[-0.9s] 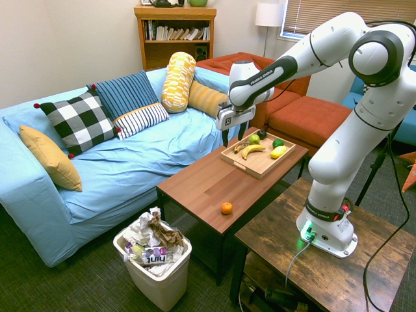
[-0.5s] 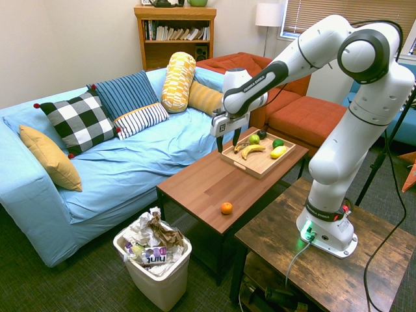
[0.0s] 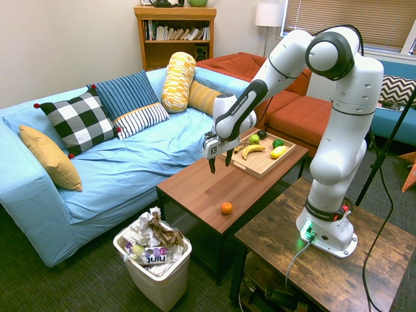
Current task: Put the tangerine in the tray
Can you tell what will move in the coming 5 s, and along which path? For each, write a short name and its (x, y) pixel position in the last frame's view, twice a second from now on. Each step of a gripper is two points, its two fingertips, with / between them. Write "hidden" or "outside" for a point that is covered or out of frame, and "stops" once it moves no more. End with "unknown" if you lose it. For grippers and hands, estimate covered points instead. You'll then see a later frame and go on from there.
orange tangerine: (226, 208) (226, 208) (226, 208) (226, 208) (226, 208) (226, 207) (225, 197) (231, 147) (249, 132) (252, 144) (254, 152)
robot gripper: (213, 174)/(227, 166) (216, 185)/(230, 177) (219, 200)/(231, 191) (219, 209)/(231, 200) (219, 213)/(231, 204) (220, 211)/(230, 204) (220, 200)/(228, 194) (227, 149)/(236, 144) (244, 133)/(253, 130) (248, 145)/(256, 142) (250, 154)/(258, 150)

